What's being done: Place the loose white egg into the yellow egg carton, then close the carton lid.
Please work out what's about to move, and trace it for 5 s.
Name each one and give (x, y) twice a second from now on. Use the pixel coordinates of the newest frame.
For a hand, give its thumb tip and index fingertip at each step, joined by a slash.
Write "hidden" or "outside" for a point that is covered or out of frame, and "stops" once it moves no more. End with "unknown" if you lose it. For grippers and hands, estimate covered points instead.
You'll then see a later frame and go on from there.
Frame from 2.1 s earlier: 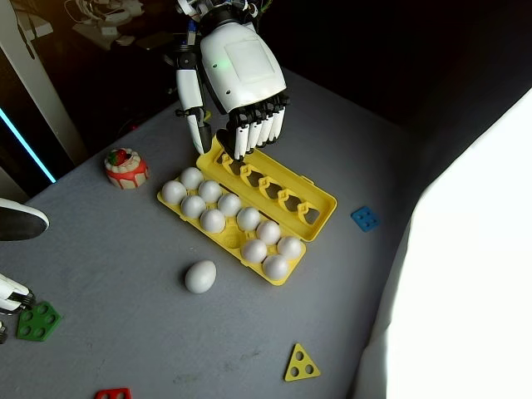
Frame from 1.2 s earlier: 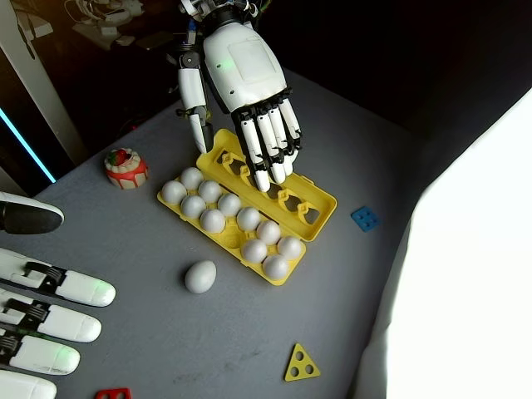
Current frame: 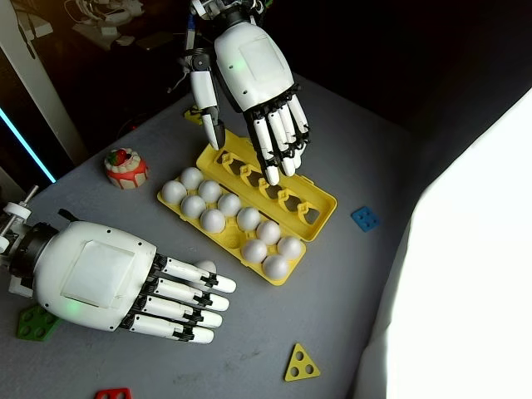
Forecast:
left robot hand: (150, 264)/(234, 287) (157, 262)/(231, 283) (167, 262)/(233, 283) (175, 265)/(238, 292) (178, 261)/(241, 287) (182, 259)/(239, 282) (188, 254)/(226, 279) (189, 253)/(220, 278) (193, 254)/(221, 273) (197, 249)/(226, 264) (206, 248)/(240, 268)
right robot hand: (218, 149)/(274, 183) (221, 148)/(276, 183) (217, 147)/(273, 183) (220, 148)/(277, 183) (219, 149)/(276, 184) (223, 150)/(278, 183) (228, 149)/(284, 182) (231, 149)/(287, 181) (235, 149)/(291, 181) (237, 149)/(294, 181) (240, 147)/(296, 179)

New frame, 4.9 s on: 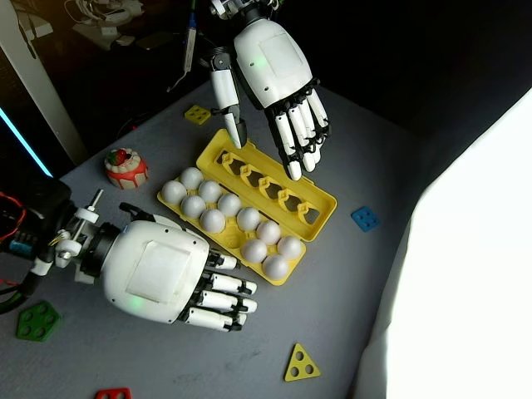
left robot hand: (210, 249)/(239, 266) (192, 247)/(245, 277) (183, 254)/(245, 288) (182, 261)/(242, 296) (185, 260)/(239, 295) (187, 258)/(237, 293) (186, 261)/(229, 290) (185, 266)/(221, 287) (196, 252)/(232, 272) (221, 217)/(258, 238) (228, 205)/(264, 227)
right robot hand: (240, 147)/(296, 179) (239, 148)/(295, 180) (239, 148)/(295, 180) (240, 149)/(297, 179) (242, 148)/(298, 179) (244, 148)/(299, 178) (245, 148)/(300, 178) (244, 149)/(299, 179) (245, 148)/(299, 178) (250, 149)/(304, 178) (262, 149)/(317, 175)

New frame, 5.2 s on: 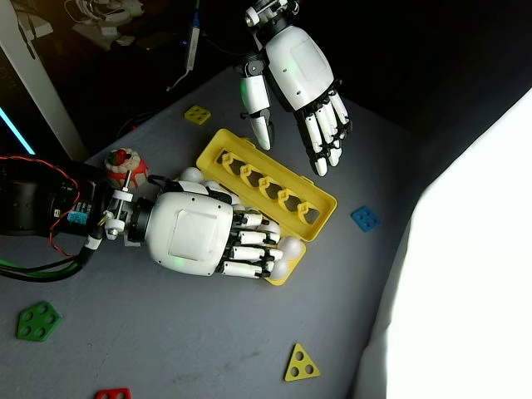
white egg: hidden hidden hidden hidden (233, 236) (233, 236) (233, 236) (233, 236) (231, 238) (221, 245) (213, 250)
yellow egg carton: (247, 207) (247, 207) (247, 207) (247, 207) (247, 207) (247, 207) (247, 207) (247, 207) (246, 208) (239, 215) (233, 221)
left robot hand: (231, 200)/(266, 223) (235, 204)/(270, 226) (240, 202)/(278, 227) (220, 216)/(276, 253) (168, 231)/(231, 288) (97, 238)/(155, 310) (72, 240)/(131, 308) (66, 237)/(127, 305) (62, 233)/(124, 302) (62, 230)/(125, 299) (63, 227)/(126, 296)
right robot hand: (267, 149)/(322, 175) (267, 150)/(323, 176) (268, 150)/(323, 176) (278, 151)/(331, 175) (289, 153)/(335, 173) (295, 157)/(326, 172) (291, 160)/(314, 172) (281, 162)/(301, 174) (272, 165)/(290, 178) (267, 169)/(283, 185) (259, 172)/(276, 191)

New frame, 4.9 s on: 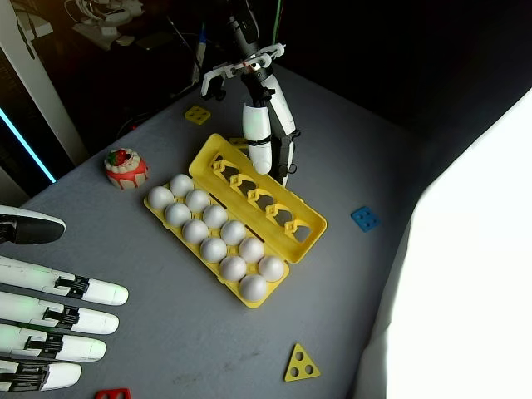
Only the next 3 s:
yellow egg carton: (234, 220) (228, 223) (223, 226) (218, 233) (217, 238) stops
right robot hand: (263, 172)/(278, 190) (245, 172)/(266, 195) (221, 171)/(249, 198) (174, 169)/(212, 200) (135, 171)/(178, 205) (123, 174)/(165, 208) (116, 176)/(160, 210)

